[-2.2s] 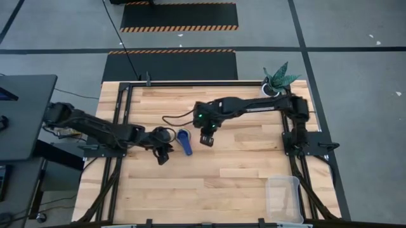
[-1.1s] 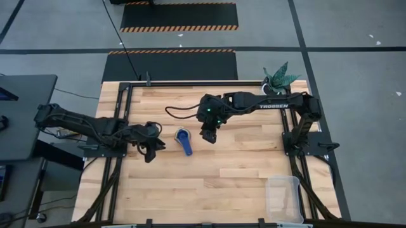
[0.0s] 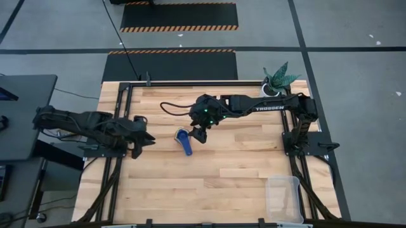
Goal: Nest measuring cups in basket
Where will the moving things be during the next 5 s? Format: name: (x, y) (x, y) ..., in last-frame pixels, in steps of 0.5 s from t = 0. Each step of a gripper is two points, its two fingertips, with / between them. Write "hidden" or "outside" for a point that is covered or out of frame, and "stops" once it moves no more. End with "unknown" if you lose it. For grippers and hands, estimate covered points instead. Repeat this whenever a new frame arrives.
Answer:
robot's left gripper: (156, 140)/(156, 143) (148, 133)/(149, 137) (141, 128)/(141, 132) (145, 129)/(144, 133) stops
robot's right gripper: (188, 135)/(191, 126) (188, 137)/(190, 128) (188, 137)/(191, 128) (188, 137)/(191, 128) (188, 136)/(191, 127) (187, 129)/(192, 120) (187, 130)/(191, 121) (186, 125)/(192, 117) (176, 133)/(182, 126) (176, 145)/(182, 139) (177, 142)/(183, 136)

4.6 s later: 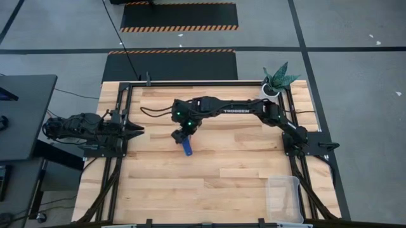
robot's right gripper: (176, 144)/(183, 138) (177, 143)/(183, 137) (166, 142)/(173, 138) (168, 143)/(178, 141) (172, 143)/(183, 140) (176, 147)/(186, 143) (175, 148)/(185, 143) (178, 147)/(191, 142) (179, 151)/(193, 144) (176, 151)/(190, 145) (177, 154)/(191, 149)

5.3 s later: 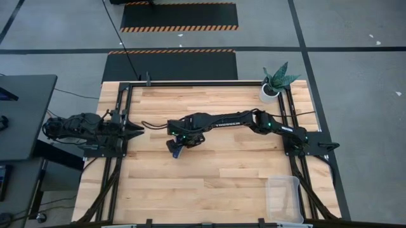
robot's right gripper: (174, 152)/(188, 147) (174, 150)/(188, 146) (173, 145)/(189, 145) (174, 144)/(190, 146) (175, 143)/(191, 146) (176, 142)/(191, 144) (177, 142)/(188, 143) stops

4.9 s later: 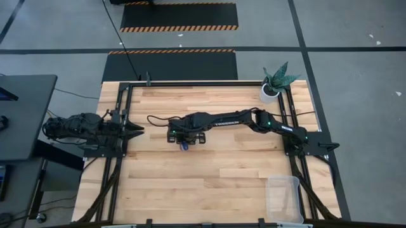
blue measuring cup: (183, 138) (183, 138) (183, 138) (183, 137) (183, 137) (182, 137) (181, 137) (168, 142) (155, 146) (147, 149) (147, 149)
robot's right gripper: (179, 143)/(184, 144) (180, 144)/(184, 144) (180, 143)/(184, 143) (180, 142)/(185, 142) (180, 142)/(184, 142) (179, 144)/(184, 144) (179, 143)/(183, 143) (176, 142)/(181, 142) (174, 142)/(182, 142) (170, 139)/(178, 140) (173, 132)/(181, 133)

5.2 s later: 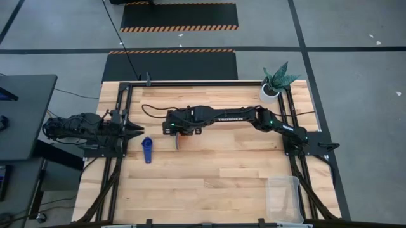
robot's left gripper: (145, 129)/(144, 132) (145, 129)/(144, 132) (145, 129)/(144, 132) (145, 129)/(144, 132) (145, 129)/(144, 132) (144, 128)/(144, 132) (146, 138)/(146, 141) (159, 120)/(162, 122) (172, 124)/(174, 126) (179, 130)/(181, 133) (180, 135)/(181, 137)
robot's right gripper: (172, 132)/(180, 133) (170, 129)/(178, 129) (169, 127)/(176, 127) (156, 132)/(161, 131) (158, 131)/(159, 131) (155, 131)/(156, 130) (168, 129)/(168, 129) (189, 121)/(189, 121) (197, 126)/(197, 126) (196, 130)/(196, 129) (191, 132)/(191, 132)

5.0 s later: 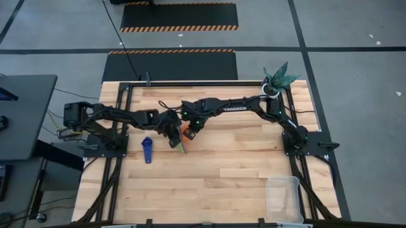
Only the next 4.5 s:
stack of multicolored measuring cups: (185, 137) (181, 139) (177, 141) stops
robot's left gripper: (180, 135)/(181, 137) (181, 139)/(181, 141) (174, 137)/(175, 139) (174, 139)/(175, 141) (175, 139)/(176, 142) (178, 137)/(179, 140) (170, 130)/(171, 133) (151, 132)/(153, 134) (143, 141)/(146, 142) (146, 140)/(146, 141)
robot's right gripper: (191, 132)/(191, 132) (188, 137)/(188, 137) (185, 138)/(185, 138) (191, 137)/(191, 137) (197, 133)/(197, 133) (202, 126)/(202, 126) (207, 118)/(208, 118) (209, 112)/(209, 112) (209, 112)/(209, 112) (206, 112)/(206, 112)

